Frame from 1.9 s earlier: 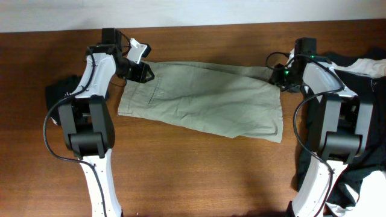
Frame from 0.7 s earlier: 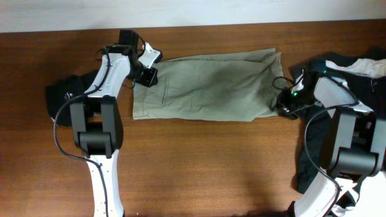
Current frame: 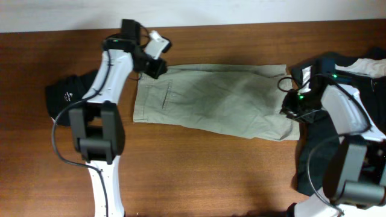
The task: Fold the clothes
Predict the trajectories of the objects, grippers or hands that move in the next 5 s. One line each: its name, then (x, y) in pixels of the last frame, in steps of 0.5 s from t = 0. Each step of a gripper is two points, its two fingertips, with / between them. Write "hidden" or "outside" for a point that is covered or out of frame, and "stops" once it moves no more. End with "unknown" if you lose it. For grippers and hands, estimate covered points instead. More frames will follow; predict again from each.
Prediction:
olive green shorts: (218, 99) (214, 98) (210, 96) (210, 96) (210, 102) (175, 98) (176, 99) (186, 101) (196, 103) (198, 104) (206, 106)
robot's left gripper: (166, 70)/(166, 70) (140, 62)/(144, 64) (110, 77)/(123, 75) (128, 93)/(142, 90) (143, 96)/(143, 96) (119, 68)/(119, 68) (174, 96)/(174, 96) (148, 68)/(149, 68) (201, 90)/(201, 90) (197, 99)/(207, 101) (149, 78)/(163, 79)
robot's right gripper: (280, 112)/(286, 116) (274, 134)/(277, 135) (248, 99)/(252, 101) (251, 111)/(252, 111) (257, 120)/(257, 120) (289, 101)/(289, 102) (276, 100)/(276, 100) (228, 124)/(228, 124) (226, 128)/(229, 129) (260, 116)/(267, 118) (211, 115)/(212, 115)

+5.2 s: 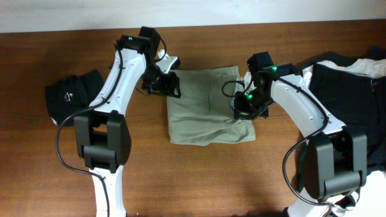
olive green shorts: (210, 107) (222, 113) (223, 114) (228, 119) (233, 123) (236, 122) (239, 122) (234, 124) (224, 127) (213, 130) (194, 107)
robot's left gripper: (167, 95)/(179, 96) (175, 101)/(186, 102) (190, 122)/(190, 122) (185, 112)/(190, 112) (177, 148)/(179, 148) (188, 107)/(196, 111) (179, 105)/(189, 108) (178, 133)/(178, 133) (168, 104)/(181, 106) (186, 114)/(198, 113) (204, 128)/(205, 128)
robot's right gripper: (235, 118)/(235, 118) (251, 127)/(263, 129) (242, 96)/(242, 96) (231, 132)/(234, 133) (259, 139)/(262, 140) (249, 140)/(249, 140) (258, 116)/(263, 117) (255, 133)/(257, 133) (266, 111)/(272, 114) (245, 139)/(249, 141) (246, 141)/(249, 142)

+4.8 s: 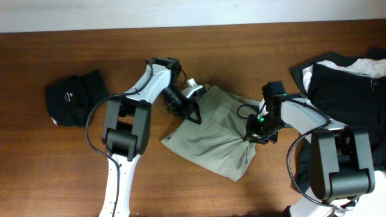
olive green shorts: (213, 130) (164, 71) (84, 83) (81, 88) (78, 92) stops
robot's left gripper: (195, 121)/(202, 123) (156, 63)/(157, 63) (59, 87)/(70, 80) (63, 101)/(63, 101) (59, 61)/(72, 60) (46, 123)/(101, 137) (48, 123)/(102, 138) (48, 123)/(102, 137) (48, 123)/(102, 137) (83, 97)/(124, 106) (107, 136)/(140, 142)
robot's right gripper: (245, 139)/(249, 141) (256, 106)/(261, 107) (256, 107)/(261, 108) (256, 109)/(261, 111) (270, 85)/(279, 87) (294, 113)/(333, 110) (276, 134)/(311, 125) (262, 141)/(292, 132) stops

